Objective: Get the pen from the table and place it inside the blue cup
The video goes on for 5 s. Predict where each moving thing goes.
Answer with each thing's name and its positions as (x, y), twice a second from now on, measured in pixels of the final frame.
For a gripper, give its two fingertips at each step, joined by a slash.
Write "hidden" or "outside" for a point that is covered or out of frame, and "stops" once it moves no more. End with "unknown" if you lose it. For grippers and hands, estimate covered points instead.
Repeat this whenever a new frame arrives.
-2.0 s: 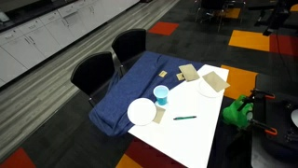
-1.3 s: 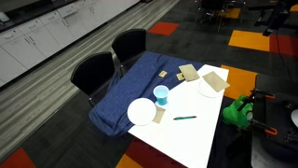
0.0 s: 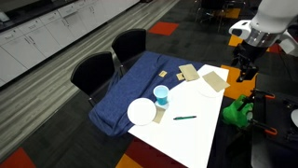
green pen: (185, 118) (185, 118) (185, 118) (185, 118) (185, 118) (185, 118) (185, 118) (185, 117) (185, 117) (184, 114) (182, 101)
gripper: (233, 65)/(238, 80) (221, 82)/(228, 98) (209, 93)/(215, 109) (198, 105)/(204, 120) (190, 108)/(197, 122) (185, 108)/(191, 121) (183, 110)/(188, 121) (183, 112)/(187, 121) (184, 116)/(185, 118) (183, 115)/(184, 116) (181, 102)/(181, 103)

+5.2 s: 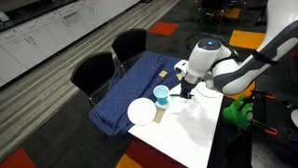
green pen: (182, 95) (185, 81) (187, 70) (187, 62) (186, 62) (184, 65) (179, 65) (175, 67) (171, 70) (168, 73) (164, 76)
gripper: (181, 95)/(182, 96) (184, 80)/(184, 82) (185, 68)/(185, 69) (187, 61)/(186, 63) (187, 62)/(186, 63) (184, 65)/(184, 66) (178, 65)/(178, 66) (173, 67)/(174, 68) (170, 71)/(171, 72) (168, 75)/(169, 76) (164, 77)/(165, 77)

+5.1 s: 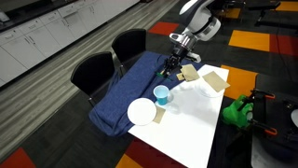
green pen: (164, 77) (161, 77) (158, 77) (156, 78) (158, 81) (160, 84) (160, 86) (159, 88) (159, 90) (160, 92) (159, 95)
gripper: (164, 77)/(165, 78) (159, 80)/(160, 81) (158, 80)/(159, 81) (156, 79)/(157, 80) (158, 81)/(160, 82) (161, 85)/(162, 86) (160, 88)/(161, 89) (158, 88)/(159, 90) (158, 90)/(160, 91) (157, 88)/(162, 93) (155, 84)/(164, 92)

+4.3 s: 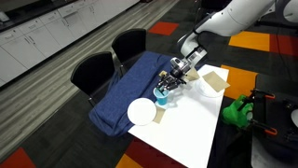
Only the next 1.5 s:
gripper: (158, 89)/(161, 92) (156, 85)/(164, 93) (152, 80)/(161, 88) (149, 72)/(159, 81)

